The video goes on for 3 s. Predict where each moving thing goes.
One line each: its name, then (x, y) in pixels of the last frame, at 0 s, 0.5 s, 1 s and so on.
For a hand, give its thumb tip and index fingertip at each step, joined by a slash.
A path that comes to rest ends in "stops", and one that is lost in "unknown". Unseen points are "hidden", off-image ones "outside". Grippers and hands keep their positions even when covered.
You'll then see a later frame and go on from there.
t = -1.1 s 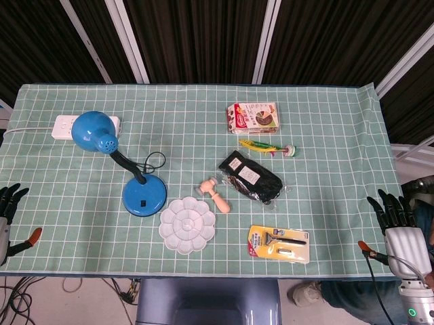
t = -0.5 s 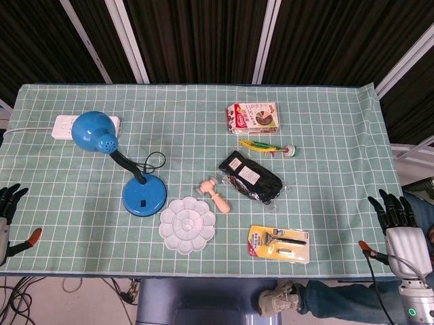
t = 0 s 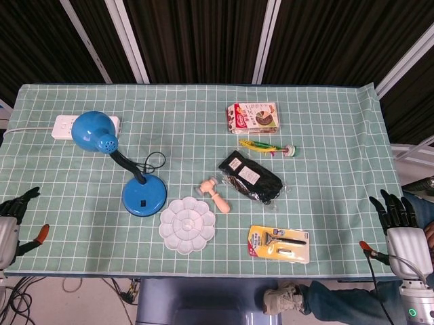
left robot hand: (47, 225)/(39, 188) (98, 225)/(112, 203) (126, 224)/(139, 206) (130, 220)/(143, 202) (132, 220)/(143, 203) (132, 220)/(143, 205) (103, 213)/(110, 191)

